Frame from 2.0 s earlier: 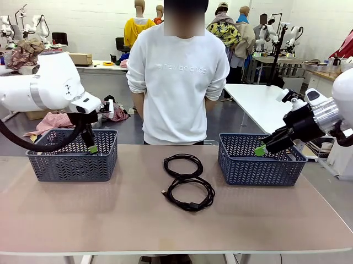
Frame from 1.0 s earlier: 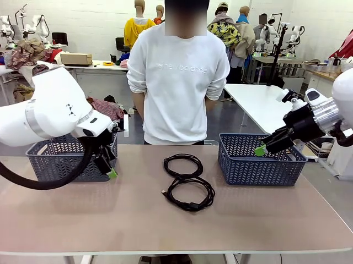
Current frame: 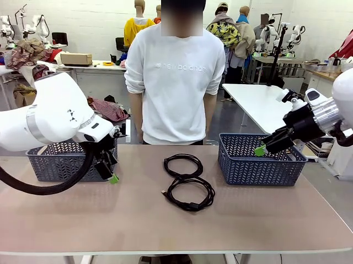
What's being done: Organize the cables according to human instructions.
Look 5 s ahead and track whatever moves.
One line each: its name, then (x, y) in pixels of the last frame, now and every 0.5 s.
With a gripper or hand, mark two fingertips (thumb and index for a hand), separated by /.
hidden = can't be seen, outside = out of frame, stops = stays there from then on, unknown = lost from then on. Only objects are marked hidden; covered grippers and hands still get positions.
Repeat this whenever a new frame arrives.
hand on the left: (143, 144)/(141, 150) (138, 145)/(135, 151) (135, 146)/(132, 152) (138, 146)/(134, 152) (142, 146)/(139, 152) stops
hand on the right: (202, 141)/(204, 146) (225, 127)/(229, 135) (238, 119)/(244, 129) (239, 122)/(246, 132) (241, 123)/(248, 133) outside outside outside outside outside (239, 123)/(245, 133)
robot's right gripper: (261, 144)/(255, 153) (261, 144)/(255, 153) (261, 144)/(255, 153) (261, 144)/(255, 153) (257, 148)/(248, 156) (251, 151)/(230, 155) (229, 159)/(208, 163) (209, 166)/(187, 169) (203, 171)/(181, 175) (203, 170)/(181, 175) (197, 182)/(176, 188)

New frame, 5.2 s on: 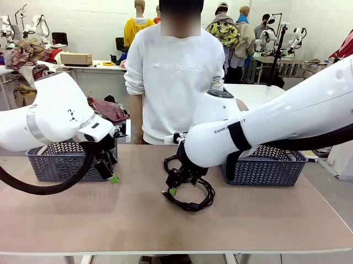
coiled black USB cable: (190, 194) (190, 194) (190, 194) (190, 194) (190, 194) (190, 194) (191, 196) (192, 197) (194, 195) (209, 176) (238, 151)
robot's right gripper: (193, 185)/(173, 192) (190, 190)/(172, 200) (190, 197)/(173, 208) (189, 198)/(173, 210) (188, 199)/(172, 212) (185, 202)/(172, 212) (182, 206)/(176, 211) (179, 207)/(177, 208) (181, 206)/(180, 207) (197, 189)/(195, 190) (233, 163)/(232, 164)

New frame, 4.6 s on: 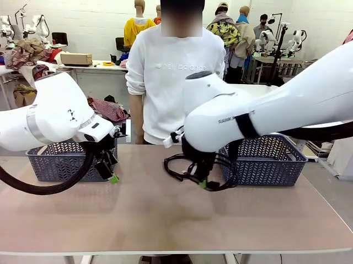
coiled black USB cable: (212, 172) (245, 146) (255, 138) (256, 134) (255, 135) (253, 138) (253, 140) (253, 147) (249, 163) stops
robot's right gripper: (204, 185)/(202, 186) (241, 159)/(240, 160) (257, 149)/(256, 150) (258, 146)/(257, 147) (257, 146)/(257, 148) (255, 150)/(255, 151) (256, 150)/(256, 152) (257, 154)/(257, 156) (256, 151)/(259, 159) (256, 145)/(260, 158) (257, 144)/(261, 159)

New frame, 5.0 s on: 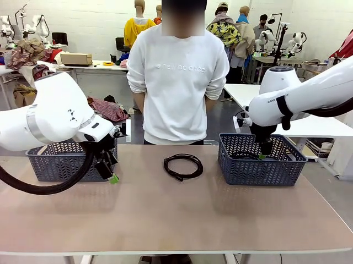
hand on the left: outside outside outside outside outside outside outside (143, 144)/(141, 149) (141, 144)/(139, 150) (138, 146)/(135, 151) (137, 146)/(134, 152)
hand on the right: outside outside outside outside outside outside outside (206, 140)/(210, 145) (215, 135)/(220, 141) (230, 126)/(236, 135) (239, 121)/(246, 131)
robot's right gripper: (257, 144)/(261, 159) (257, 144)/(261, 159) (258, 137)/(260, 152) (255, 138)/(253, 152) (248, 144)/(243, 158) (243, 157)/(237, 173) (239, 160)/(233, 177) stops

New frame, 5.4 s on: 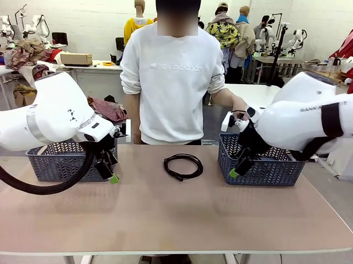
robot's right gripper: (236, 159)/(231, 175) (213, 155)/(204, 167) (191, 155)/(177, 164) (187, 158)/(173, 167) (186, 158)/(172, 167) (185, 159)/(171, 168) (180, 164)/(166, 172) (175, 167)/(161, 175) stops

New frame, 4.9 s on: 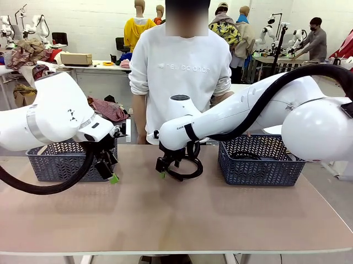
smaller coiled black cable: (183, 167) (182, 166) (181, 165) (181, 159) (181, 149) (197, 137) (223, 129) (245, 130) (252, 136) (251, 148) (250, 160)
robot's right gripper: (176, 168)/(162, 176) (173, 170)/(164, 175) (169, 172)/(168, 172) (170, 169)/(168, 170) (171, 158)/(170, 160) (194, 147)/(193, 148) (224, 137)/(224, 139) (249, 141)/(249, 142) (255, 147)/(256, 148) (254, 151)/(255, 153) (253, 145)/(256, 153)

